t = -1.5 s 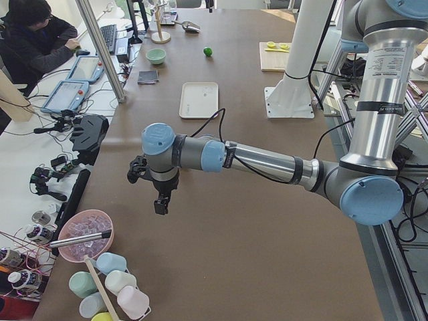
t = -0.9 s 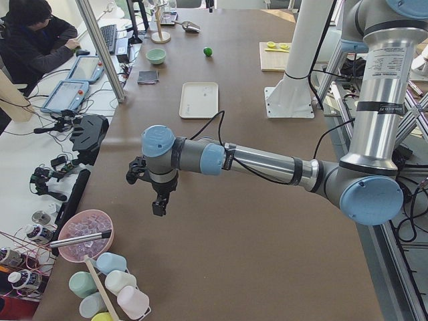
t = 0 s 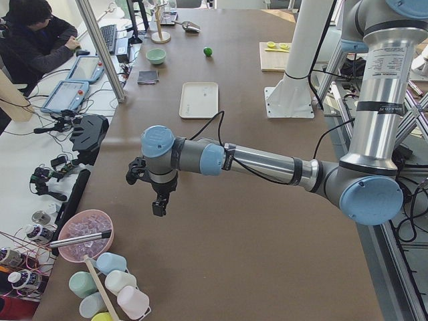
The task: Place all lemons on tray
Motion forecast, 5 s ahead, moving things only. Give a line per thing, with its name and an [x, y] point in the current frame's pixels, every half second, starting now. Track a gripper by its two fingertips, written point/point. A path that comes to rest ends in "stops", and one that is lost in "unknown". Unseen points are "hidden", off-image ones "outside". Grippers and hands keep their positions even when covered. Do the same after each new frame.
yellow lemon: hidden hidden hidden hidden hidden hidden [180, 157] [180, 157] [180, 157] [181, 151] [181, 145]
robot's left gripper: [163, 213]/[172, 191] [163, 213]/[172, 191] [168, 221]/[177, 199] [166, 219]/[177, 198] [165, 200]/[179, 183] [167, 168]/[179, 154] [176, 156]/[188, 144] [171, 157]/[184, 146] [171, 162]/[183, 150] [175, 162]/[186, 152] [177, 158]/[184, 149]
robot's right gripper: [209, 8]/[206, 4] [213, 4]/outside [214, 4]/[212, 0] [213, 8]/[212, 4] [208, 19]/[207, 15] [205, 29]/[202, 24] [204, 32]/[201, 27] stops

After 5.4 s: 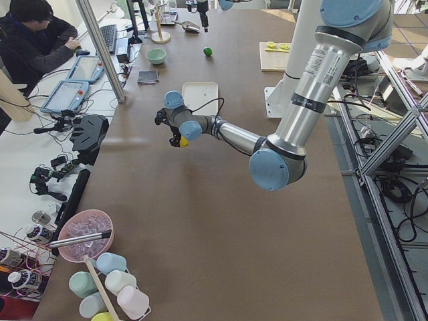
yellow lemon: [182, 140] [193, 123] [203, 108] [204, 110] [205, 111] hidden hidden [201, 110] stops
robot's left gripper: [178, 146]/[184, 136] [193, 122]/[196, 112] [202, 115]/[205, 105] [204, 115]/[207, 103] [196, 121]/[199, 108] [179, 129]/[183, 115] [162, 142]/[168, 128] [154, 164]/[163, 149] [154, 167]/[163, 152] stops
robot's right gripper: [205, 34]/[202, 28] [205, 33]/[202, 28] [205, 33]/[202, 28] [205, 34]/[202, 28] [205, 36]/[203, 30] [205, 39]/[203, 33] [207, 42]/[205, 35] [207, 47]/[208, 40] [204, 50]/[209, 43] [202, 57]/[209, 51] [204, 58]/[208, 54]

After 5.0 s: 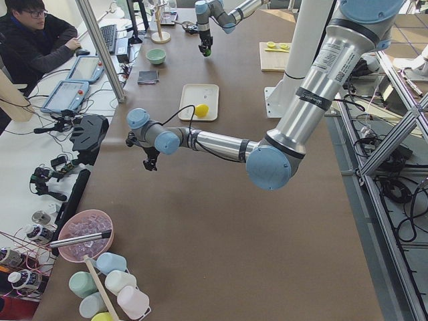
green lemon: [207, 51] [205, 59] [203, 67] [201, 76] [198, 95] [199, 98] [200, 100] [201, 102] [198, 102] [195, 102] [193, 102]
robot's left gripper: [155, 170]/[165, 155] [156, 170]/[165, 155] [156, 170]/[165, 155] [156, 170]/[165, 155] [157, 169]/[165, 154] [157, 169]/[165, 154] [151, 168]/[160, 152] [144, 188]/[153, 170] [151, 222]/[158, 200] [170, 245]/[176, 221] [176, 251]/[181, 226]
robot's right gripper: [204, 58]/[208, 54] [198, 64]/[202, 60] [199, 75]/[202, 71] [199, 81]/[202, 77] [196, 83]/[201, 77] [195, 82]/[199, 76] [186, 67]/[190, 62] [187, 43]/[188, 37] [195, 20]/[195, 14] [207, 9]/[207, 3] [215, 4]/outside

